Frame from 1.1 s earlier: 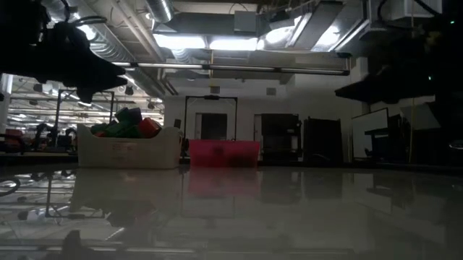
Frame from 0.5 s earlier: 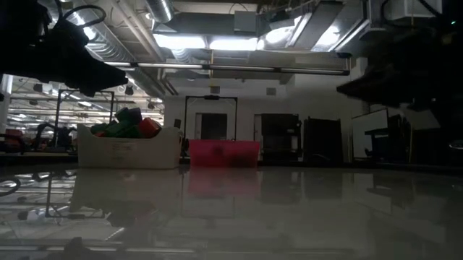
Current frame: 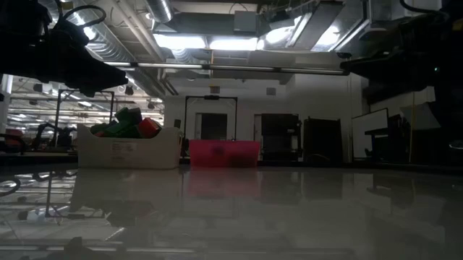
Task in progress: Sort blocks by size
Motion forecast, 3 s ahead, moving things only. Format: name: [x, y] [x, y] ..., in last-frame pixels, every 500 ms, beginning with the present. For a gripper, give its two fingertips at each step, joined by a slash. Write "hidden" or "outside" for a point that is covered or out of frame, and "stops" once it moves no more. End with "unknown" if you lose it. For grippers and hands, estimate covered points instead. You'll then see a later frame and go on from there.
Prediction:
robot's right gripper: [346, 65]/[339, 62] [348, 62]/[341, 59] [356, 64]/[346, 59] [361, 107]/[347, 97] [360, 92]/[349, 83] [363, 71]/[354, 63] [363, 72]/[354, 64]

